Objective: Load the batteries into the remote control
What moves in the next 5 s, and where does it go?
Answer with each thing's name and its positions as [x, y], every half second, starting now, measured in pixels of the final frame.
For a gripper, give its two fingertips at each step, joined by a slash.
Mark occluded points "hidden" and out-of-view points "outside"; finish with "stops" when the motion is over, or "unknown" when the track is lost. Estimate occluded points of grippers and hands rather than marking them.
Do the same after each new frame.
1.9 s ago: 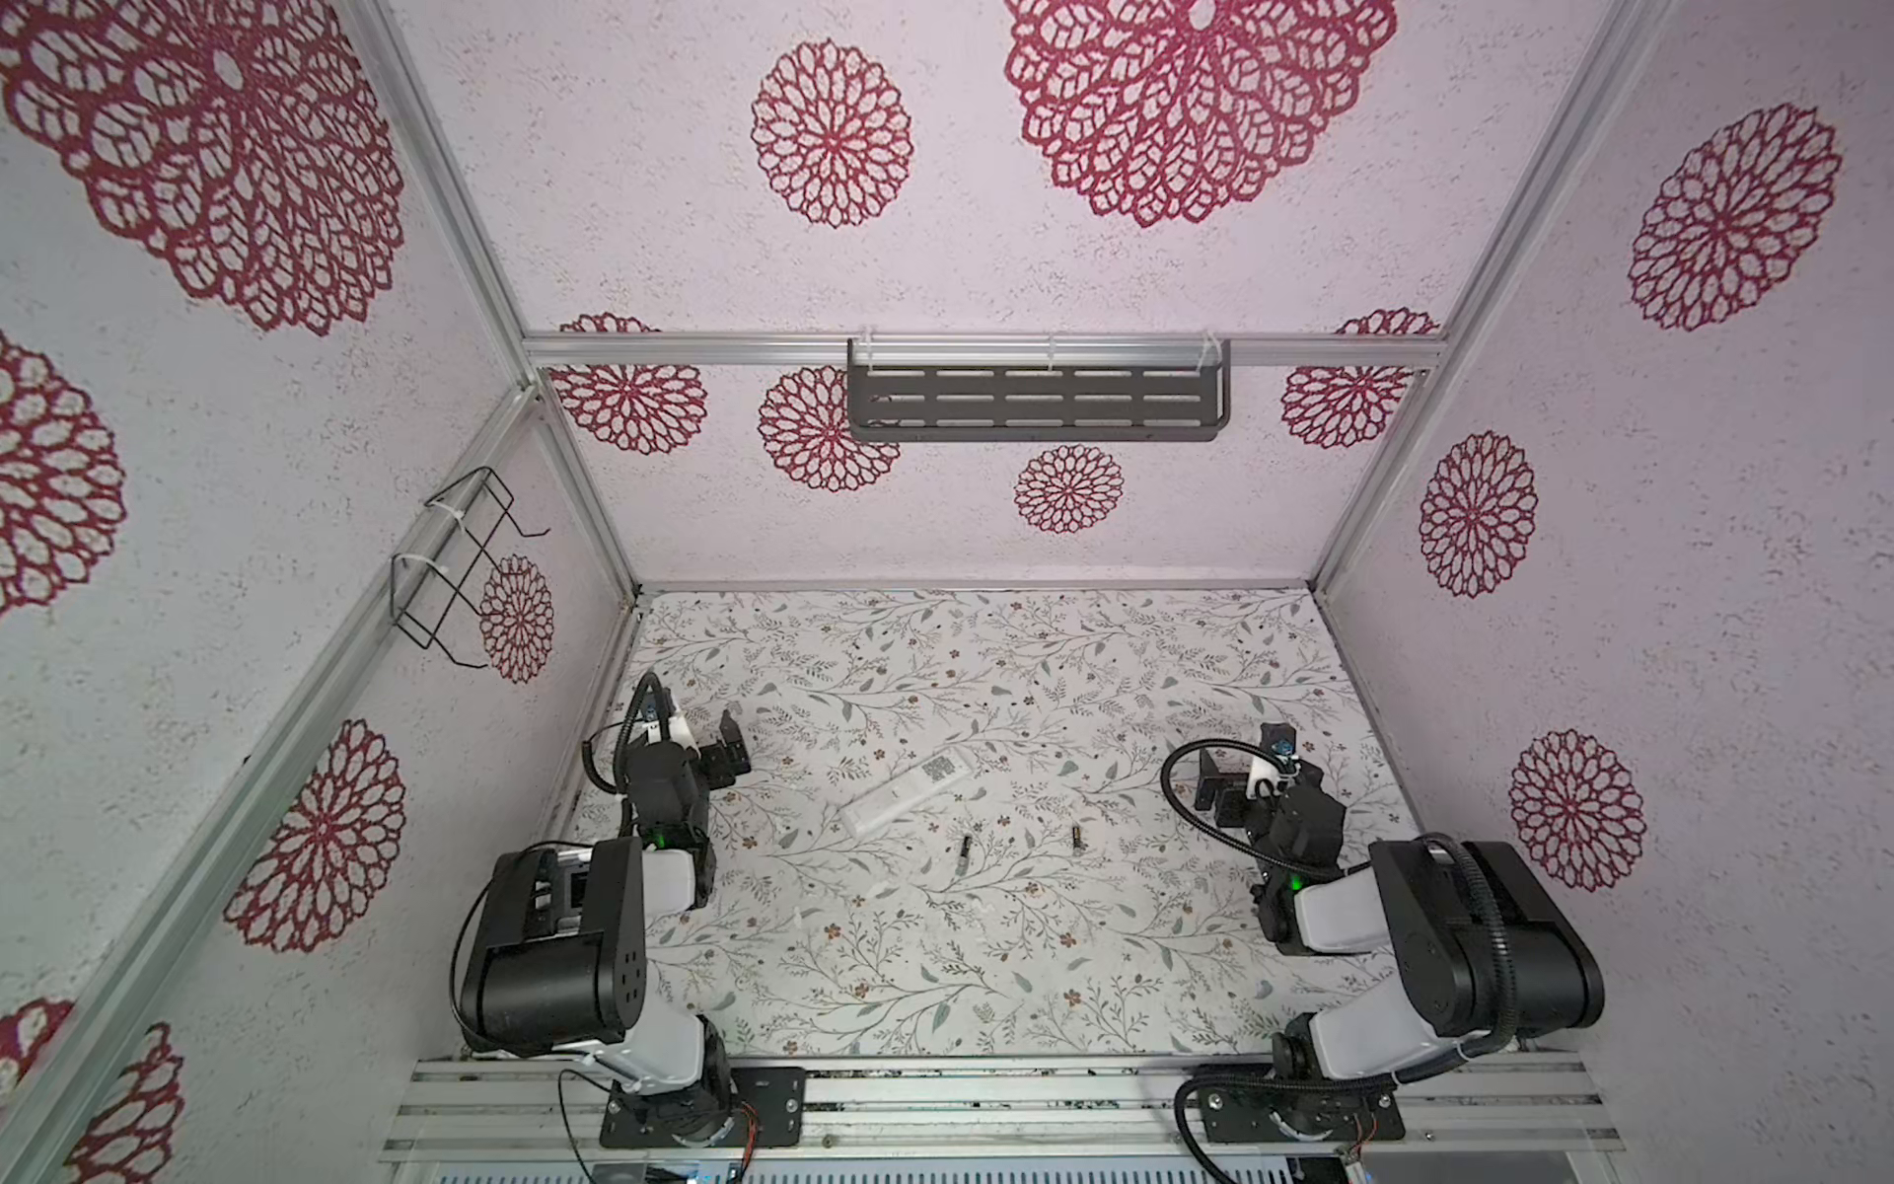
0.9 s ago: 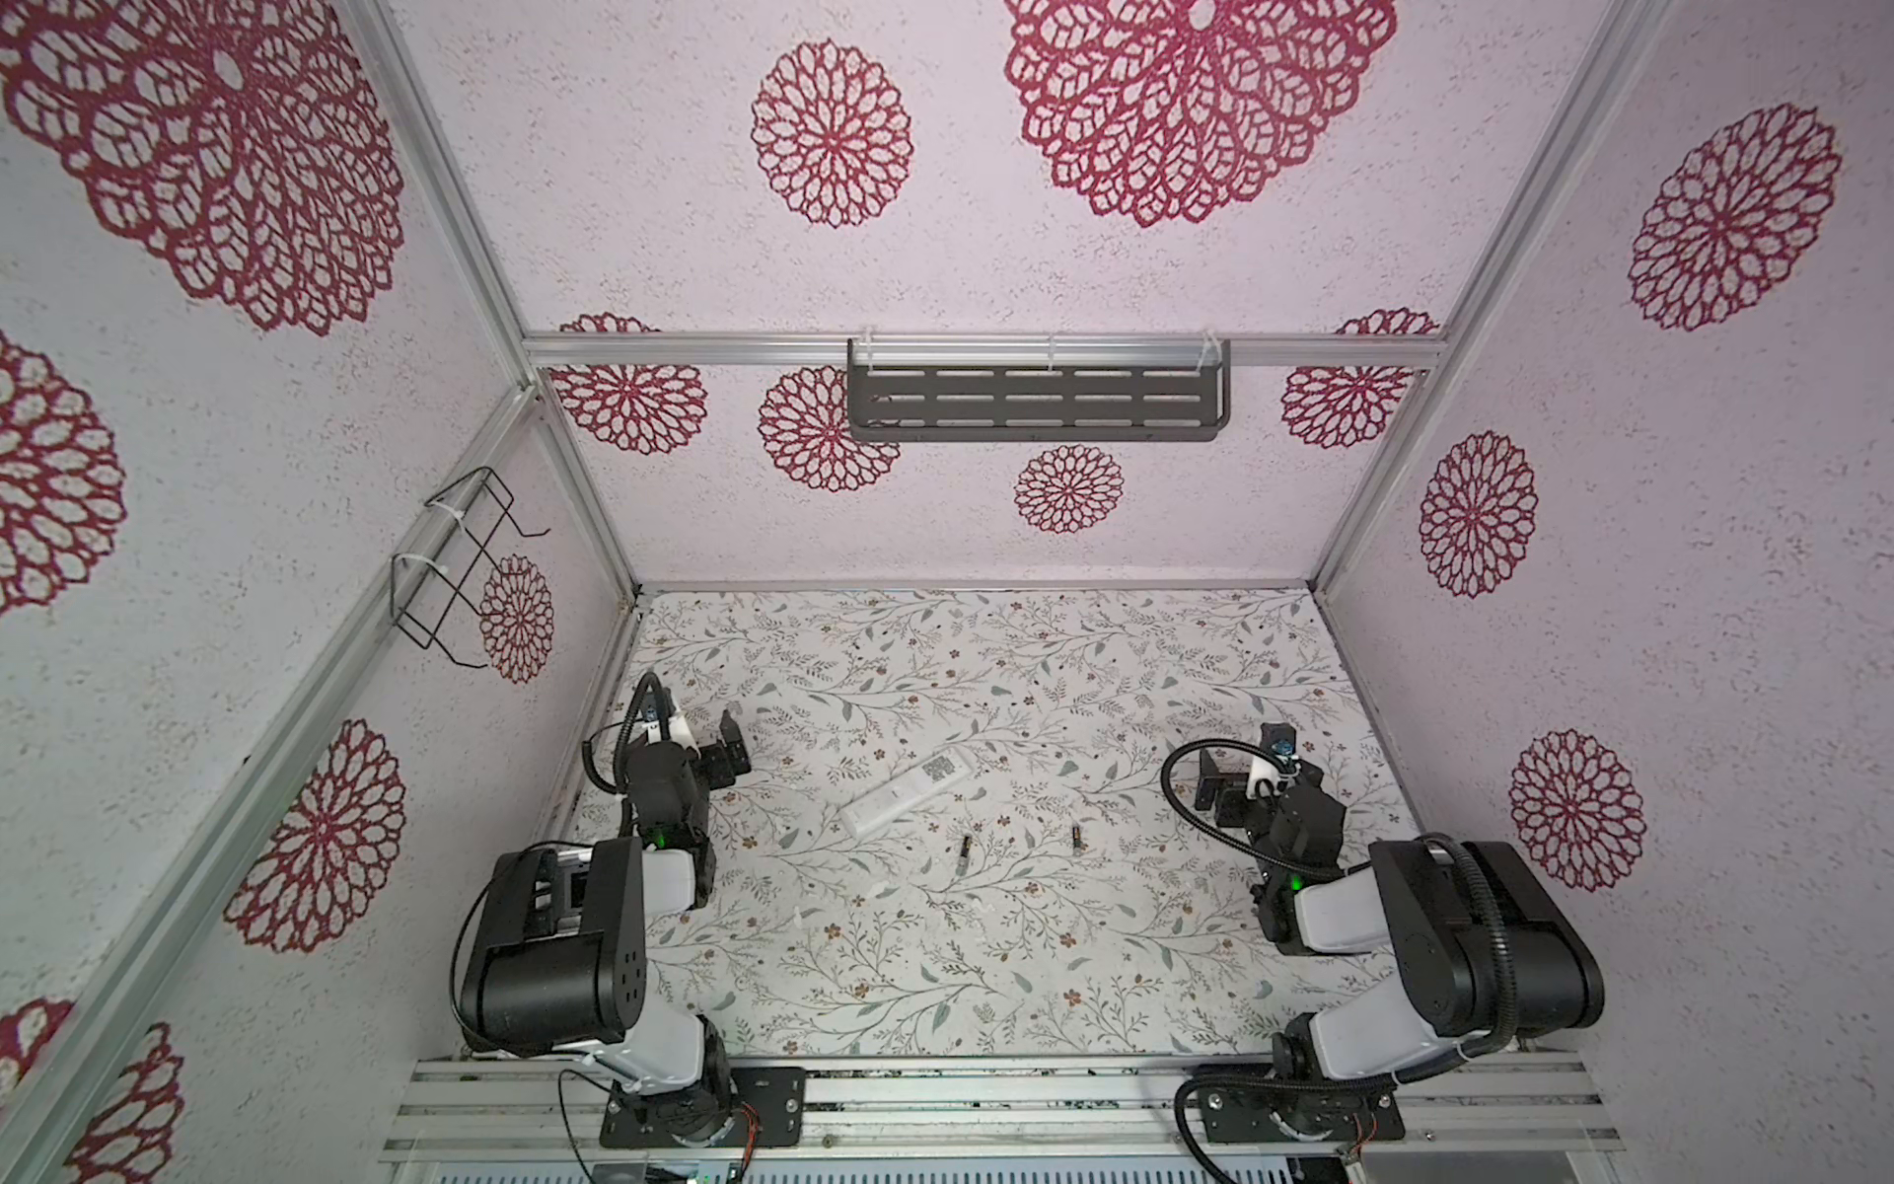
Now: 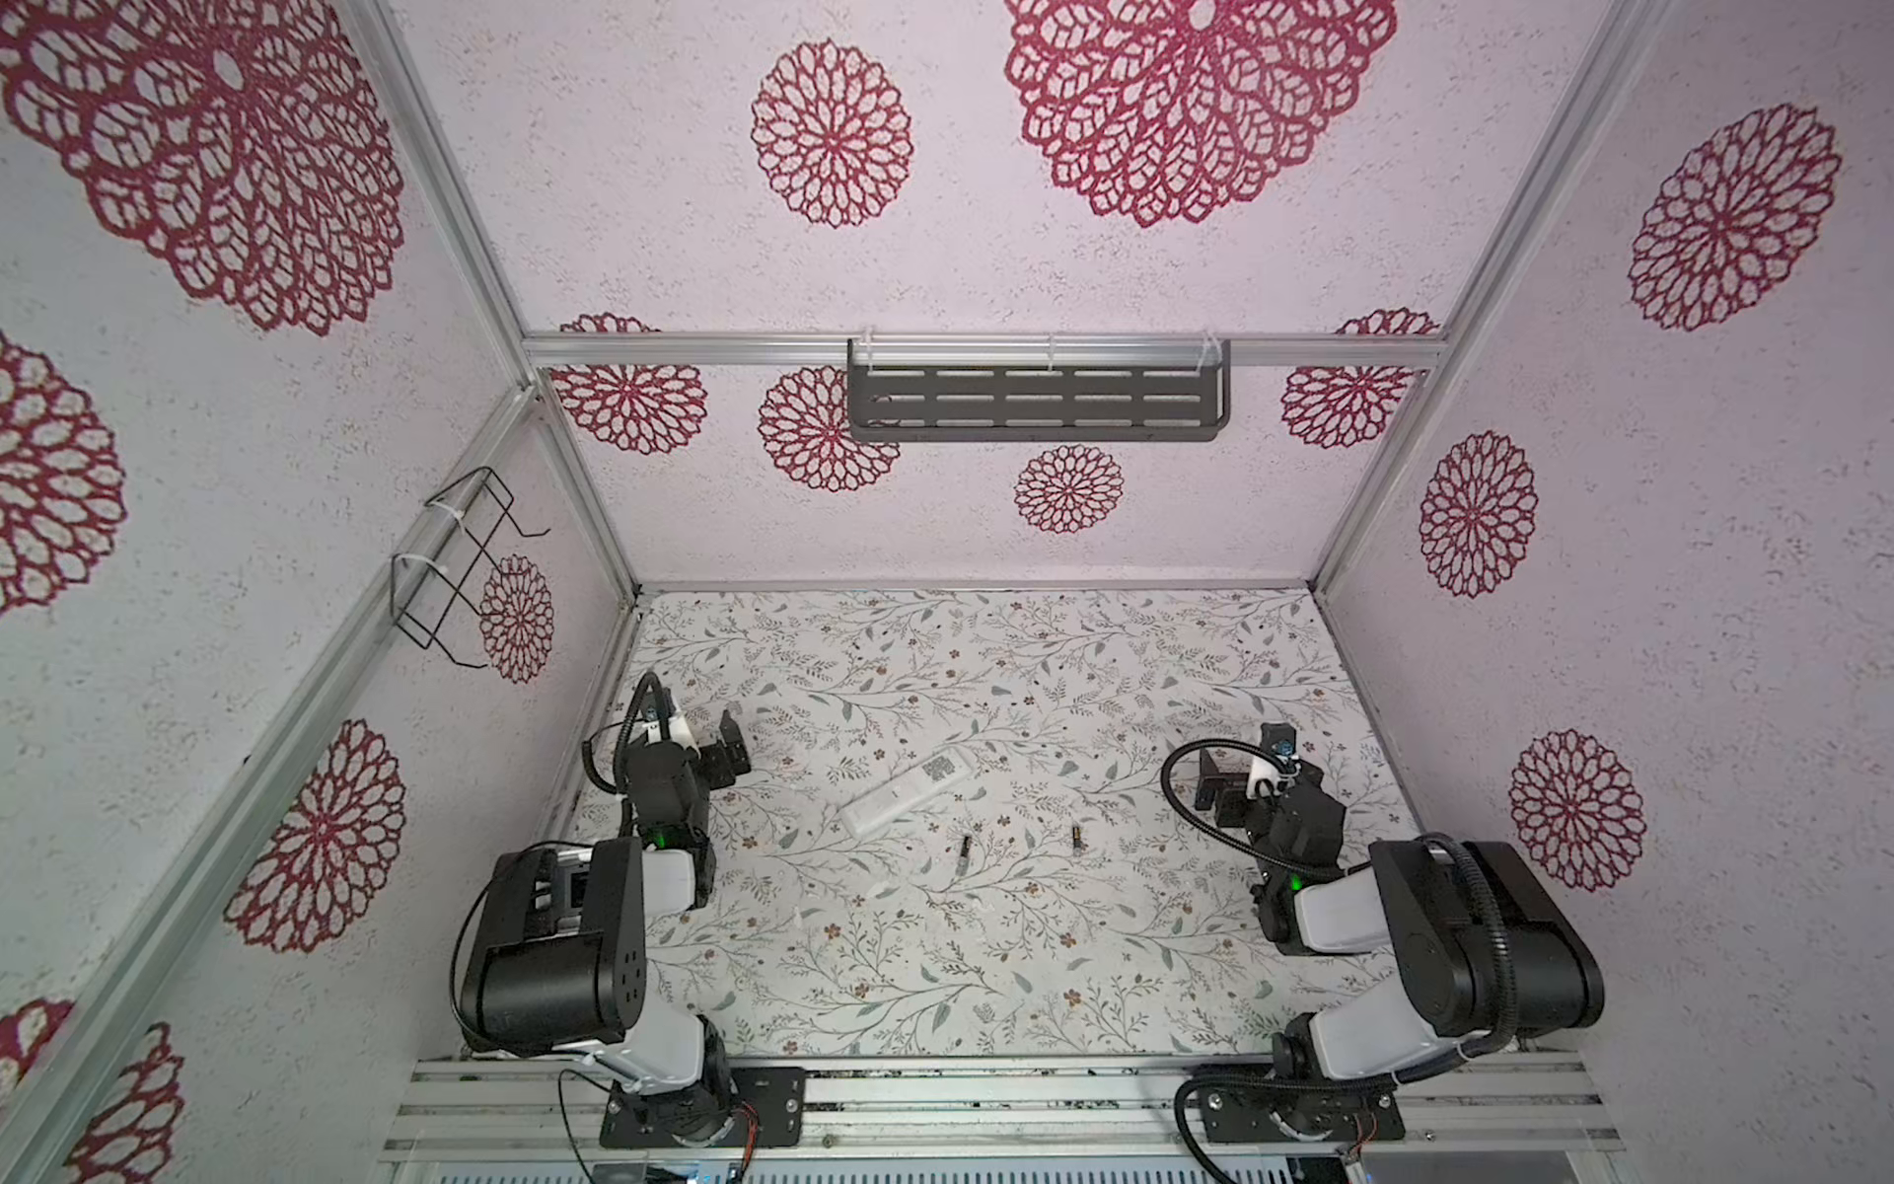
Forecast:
robot's left gripper: [652, 732]/[726, 716] [655, 732]/[728, 717] [717, 663]/[792, 656] [838, 729]/[901, 725] [853, 805]/[915, 799] [869, 814]/[929, 807] [714, 776]/[783, 740] [681, 797]/[754, 759] [685, 798]/[758, 761] [715, 803]/[783, 767] [765, 791]/[819, 760]
robot's right gripper: [1204, 752]/[1278, 752] [1204, 752]/[1278, 752] [1208, 746]/[1283, 748] [1189, 702]/[1264, 709] [1065, 760]/[1127, 755] [964, 757]/[1021, 756] [886, 781]/[947, 775] [842, 781]/[905, 768] [879, 831]/[921, 811] [900, 840]/[930, 821] [865, 814]/[893, 791]

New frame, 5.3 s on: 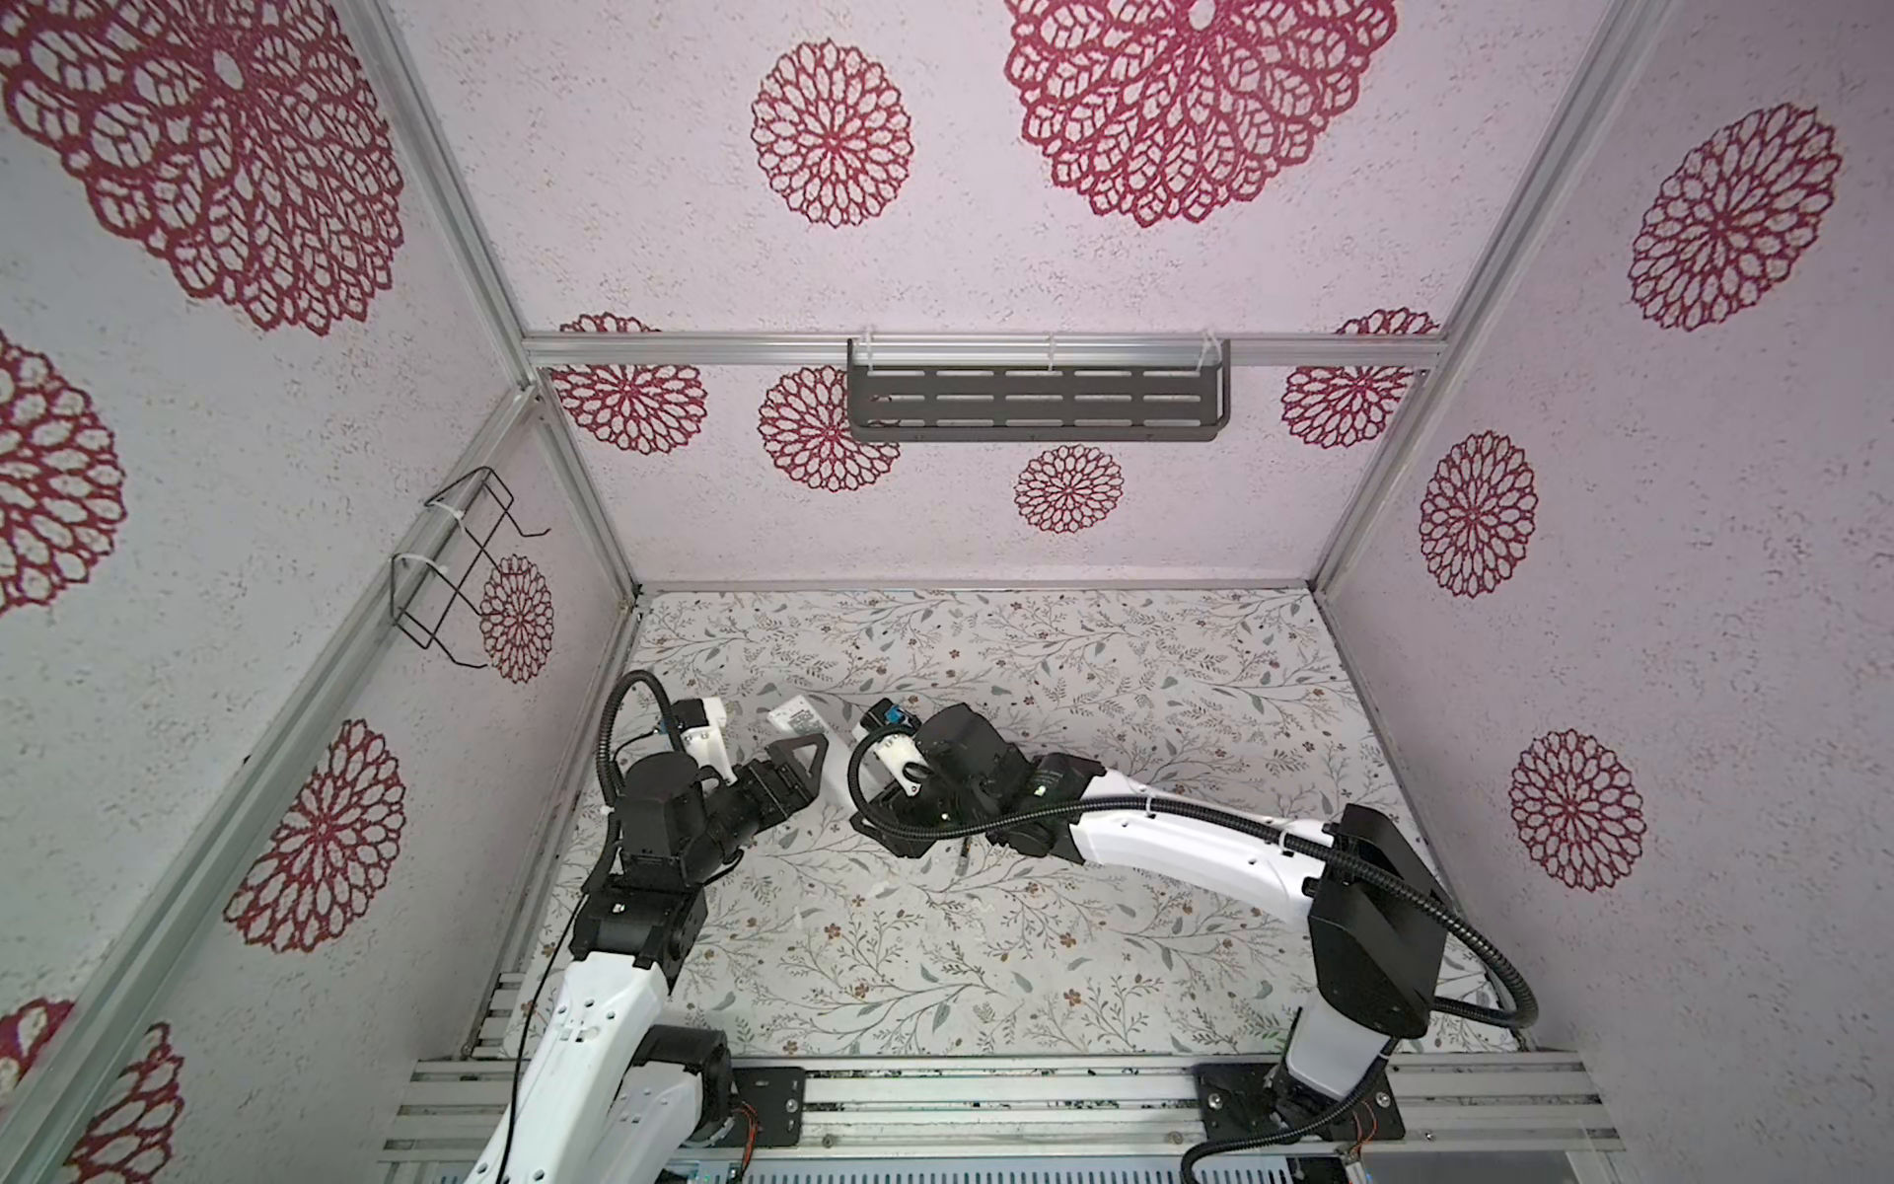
white remote control: [829, 761] [808, 764] [804, 766] [792, 774] [771, 781] [752, 778] [745, 776] [739, 776] stops
white battery cover: hidden [838, 802] [833, 807] [826, 815] [810, 816] [793, 814] [789, 810] [784, 808] [777, 811] stops
robot's left gripper: [778, 764]/[824, 739] [794, 749]/[818, 736] [799, 741]/[809, 735] [784, 739]/[793, 734] [739, 749]/[750, 746] [727, 747]/[738, 743] [721, 750]/[733, 745] [714, 749]/[726, 744] stops
robot's right gripper: [854, 822]/[881, 799] [838, 834]/[864, 808] [837, 841]/[864, 812] [840, 834]/[891, 786] [828, 772]/[878, 779] [780, 774]/[826, 786] [769, 777]/[814, 788] [759, 775]/[805, 787] [753, 778]/[798, 790] [750, 789]/[799, 797] [755, 793]/[809, 797]

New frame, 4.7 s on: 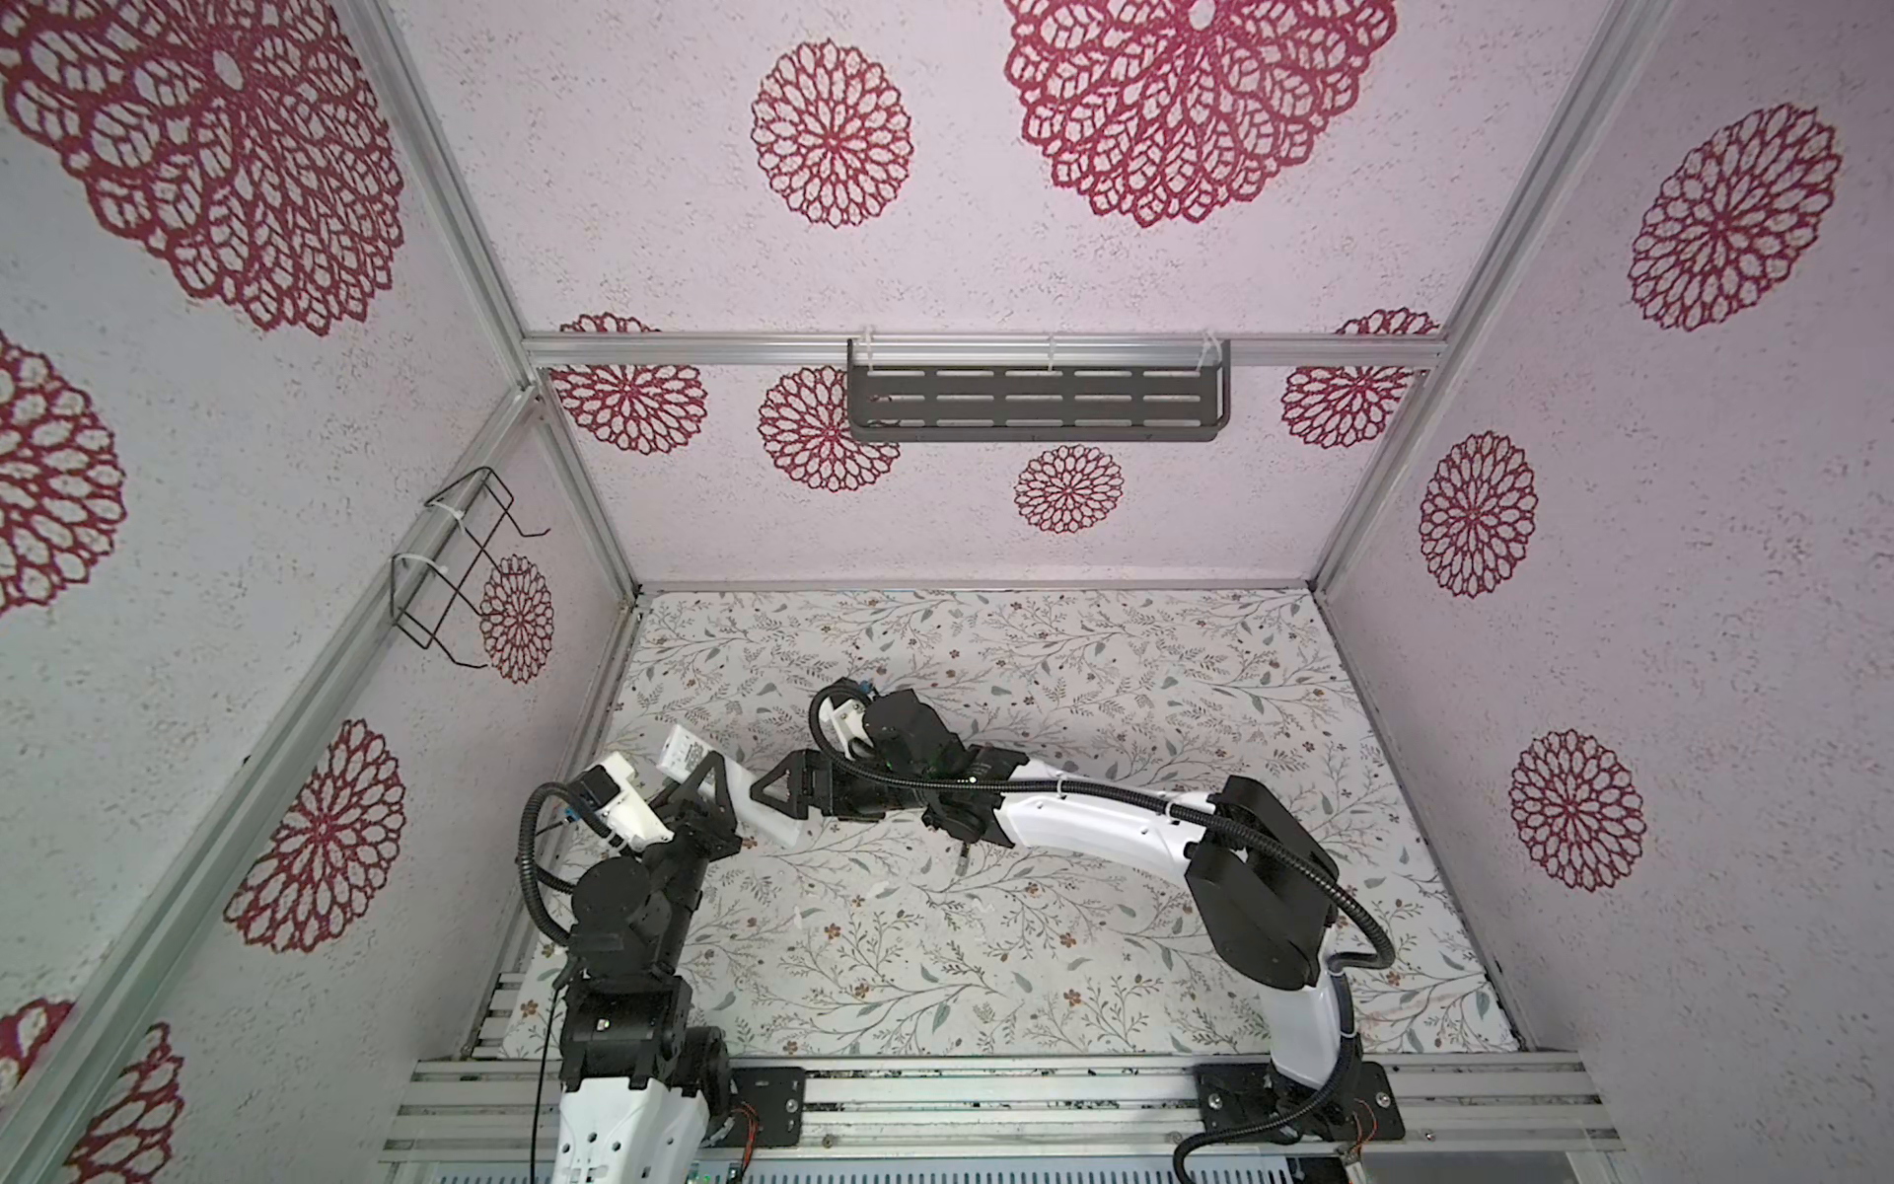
white remote control: [731, 784] [733, 789] [739, 793] [740, 793] [740, 787] [742, 782] [745, 779] [766, 776] [788, 771] stops
white battery cover: [772, 820] [775, 825] [778, 831] [778, 832] [778, 823] [784, 818] [787, 814] [805, 814] [824, 812] stops
robot's left gripper: [707, 761]/[719, 755] [708, 763]/[720, 758] [712, 766]/[724, 761] [714, 766]/[727, 761] [714, 762]/[726, 757] [715, 754]/[727, 750] [717, 752]/[729, 748] [741, 748]/[752, 744] [777, 736]/[786, 732] stops
robot's right gripper: [752, 793]/[805, 798] [757, 792]/[810, 797] [767, 796]/[819, 800] [771, 794]/[823, 798] [773, 788]/[824, 789] [769, 777]/[822, 773] [770, 775]/[824, 763] [802, 776]/[849, 733] [814, 802]/[850, 758] [808, 798]/[840, 761] [811, 798]/[834, 770]

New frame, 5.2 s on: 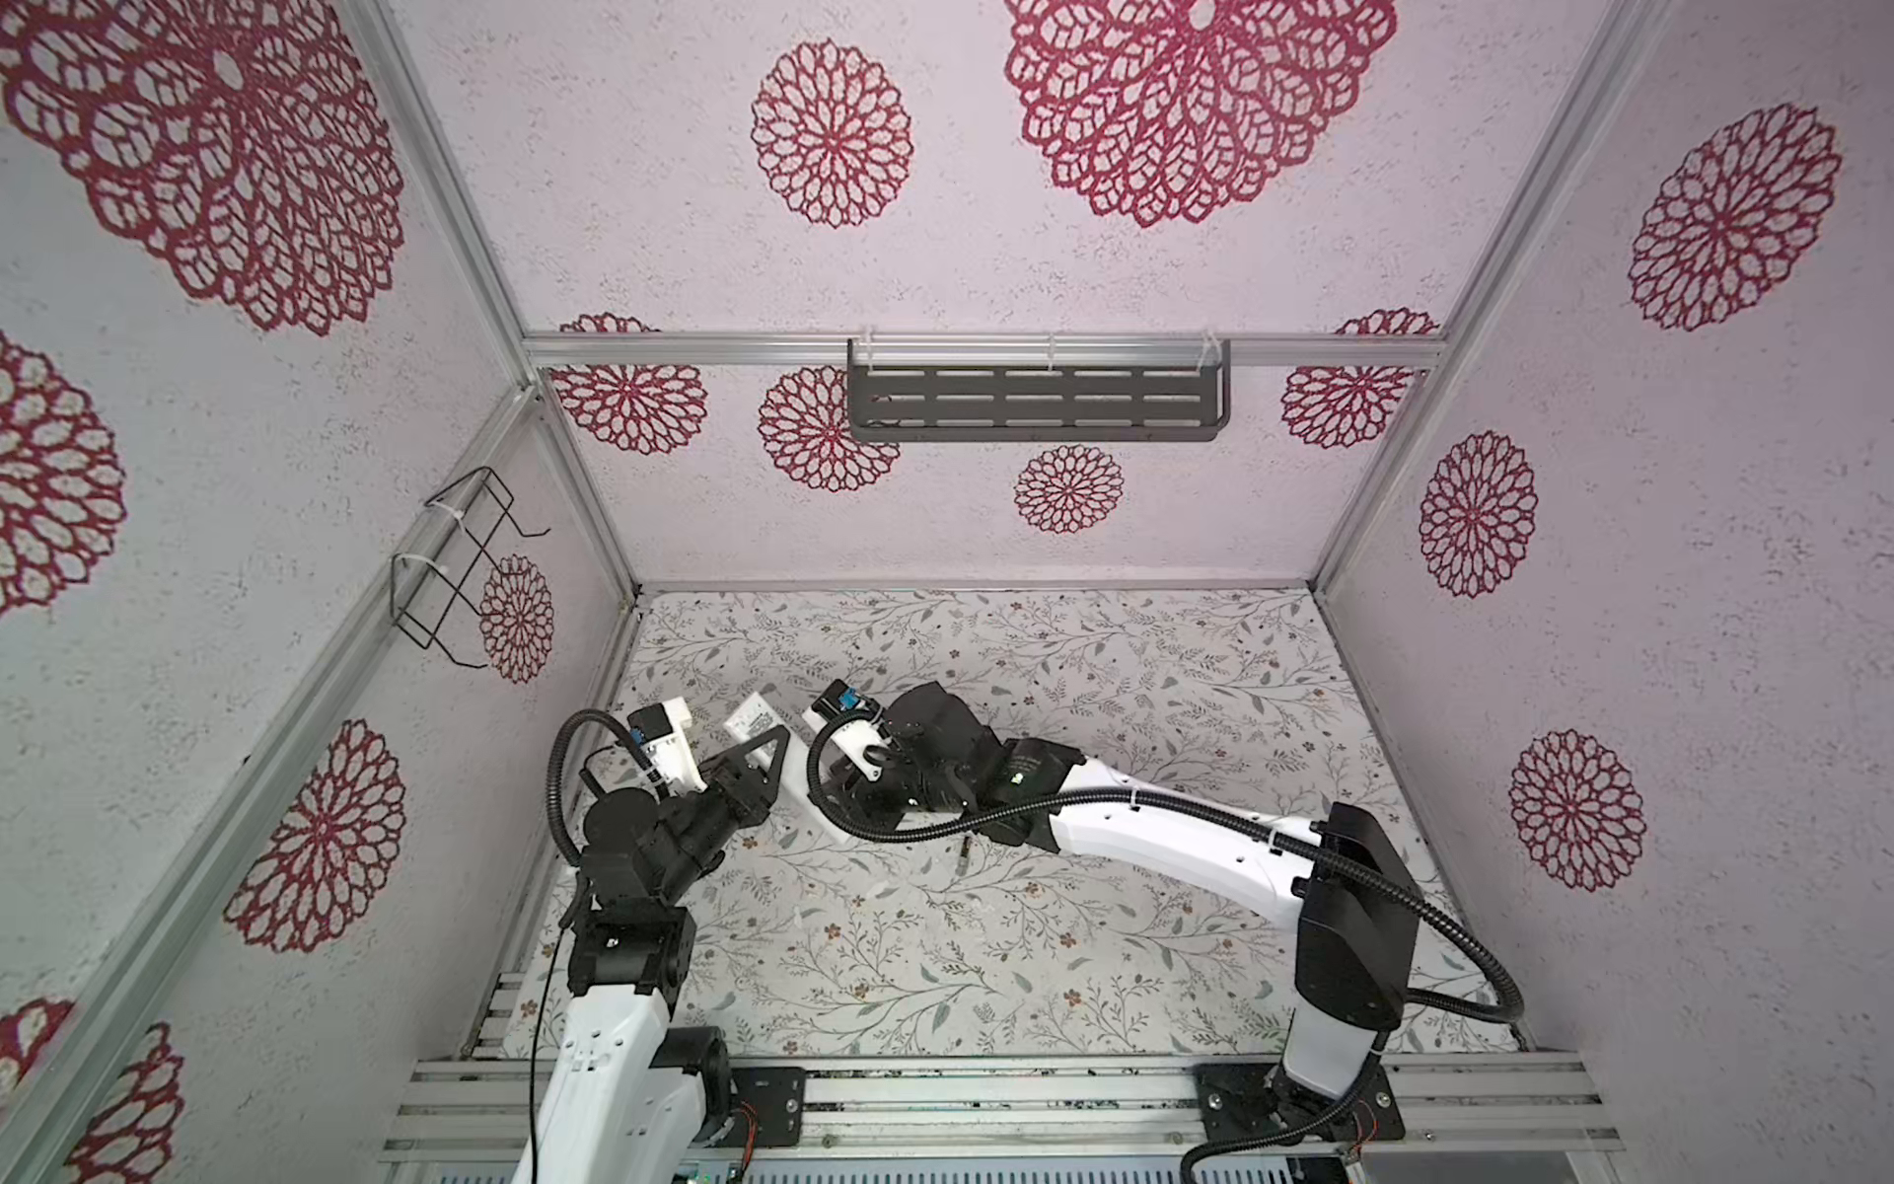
white battery cover: [829, 808] [832, 811] hidden hidden hidden hidden hidden hidden [1015, 781] stops
robot's right gripper: [812, 796]/[832, 771] [814, 793]/[829, 774] [815, 791]/[827, 775] [832, 782]/[844, 766] [967, 731]/[983, 725] [1012, 779]/[1028, 776] [1009, 774]/[1043, 769] [1050, 801]/[1090, 796] [1065, 826]/[1103, 821] [1060, 836]/[1091, 832] [1064, 845]/[1089, 842]

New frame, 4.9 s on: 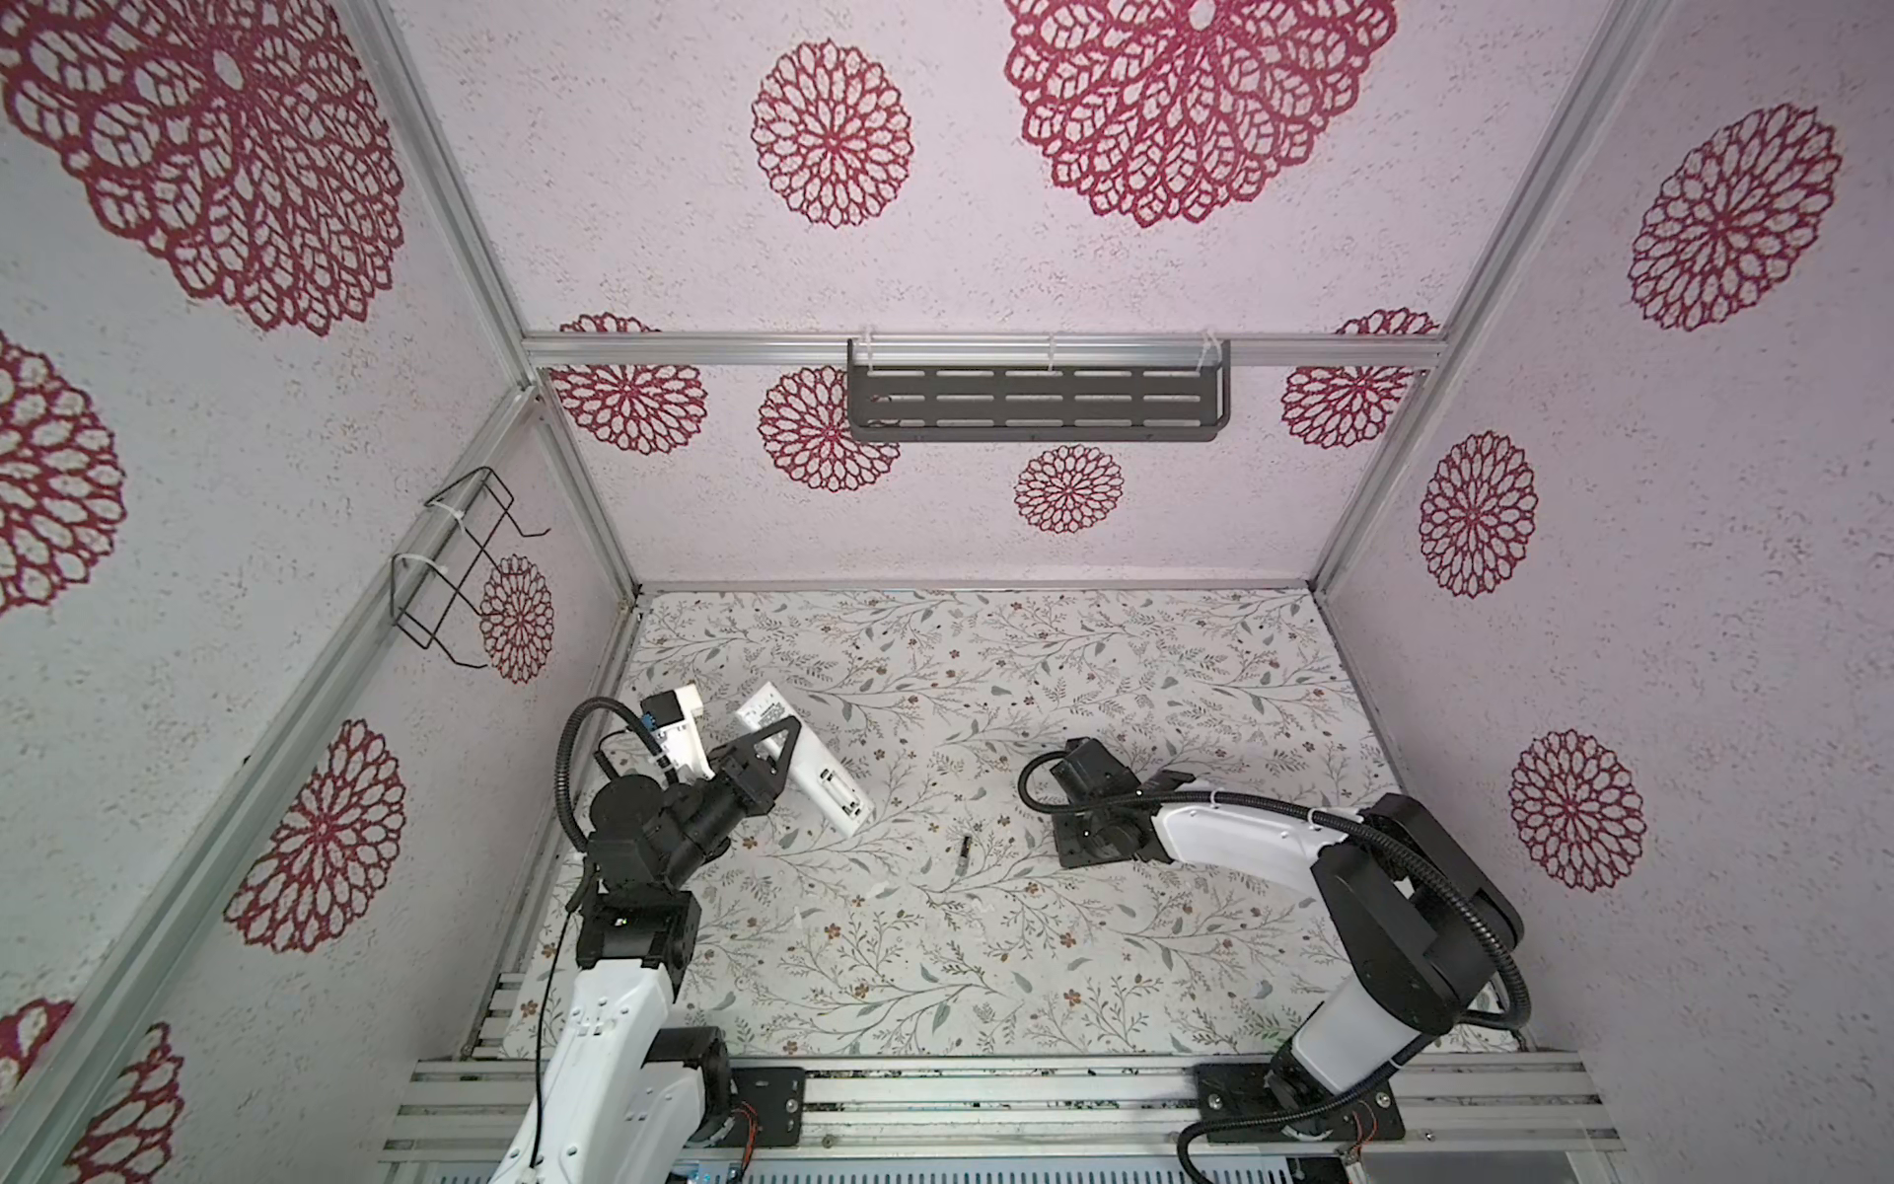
white remote control: [805, 758] [805, 758] [805, 758] [806, 759] [810, 763] [820, 771] [831, 781] stops
robot's left gripper: [787, 725]/[795, 722] [786, 724]/[794, 721] [786, 724]/[794, 721] [785, 724]/[793, 722] [787, 726]/[795, 724] [818, 749]/[826, 747] stops
robot's right gripper: [1064, 843]/[1091, 840] [1063, 844]/[1086, 842] [1068, 852]/[1088, 849] [1072, 852]/[1084, 850] [1070, 855]/[1077, 854] [1026, 850]/[1032, 847] [957, 855]/[961, 850] [905, 836]/[909, 831] [887, 848]/[891, 843] [883, 831]/[887, 826] [880, 831]/[884, 826]

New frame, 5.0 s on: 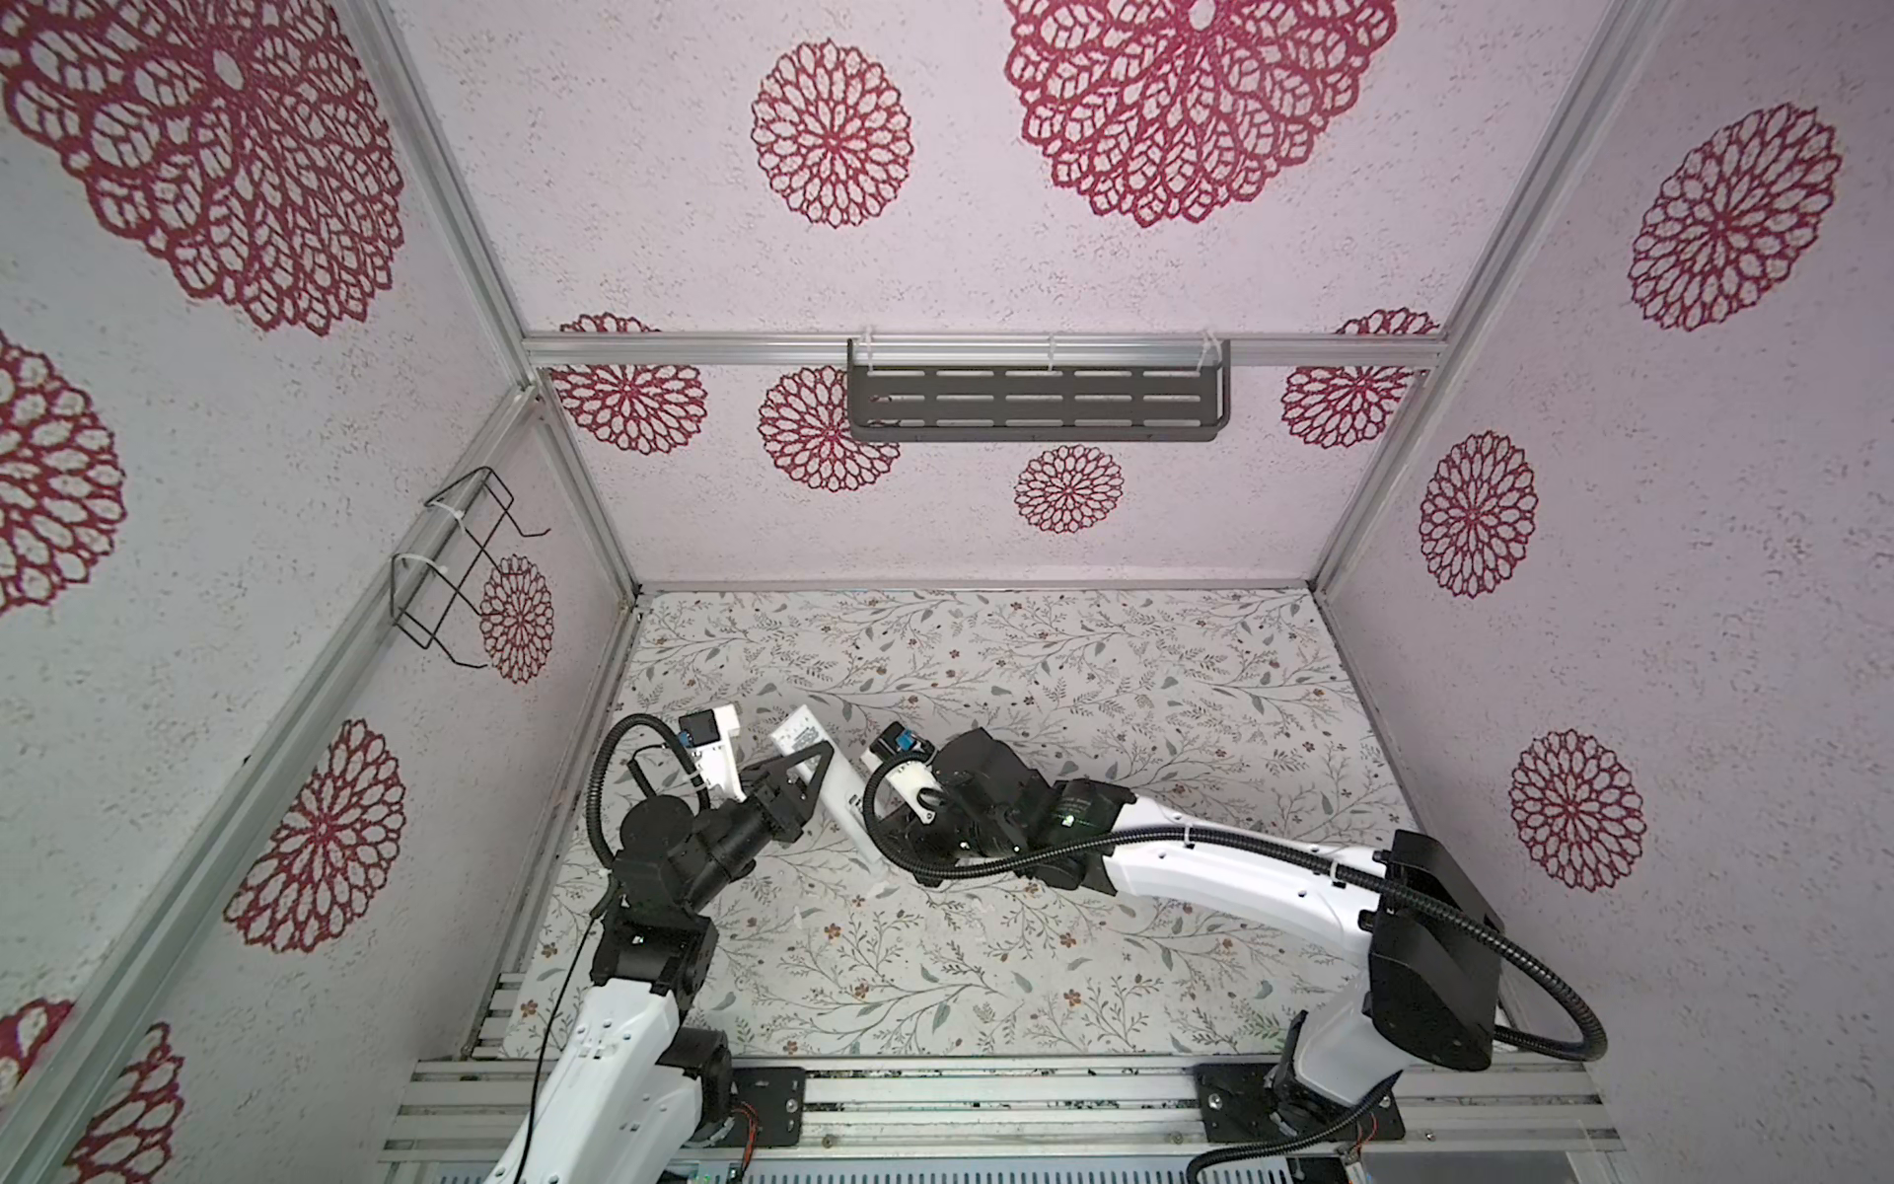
white remote control: [832, 784] [826, 783] [821, 782] [818, 780] [817, 778] [819, 778] [820, 778] [818, 778] [817, 778] [811, 770] [801, 760]
robot's right gripper: [879, 830]/[883, 826] [876, 827]/[881, 823] [867, 820]/[871, 816] [862, 818]/[866, 814] [858, 817]/[866, 807] [866, 813]/[878, 798] [869, 812]/[880, 798] [869, 812]/[879, 800] [870, 816]/[879, 804] [864, 812]/[870, 804] [852, 797]/[857, 790]

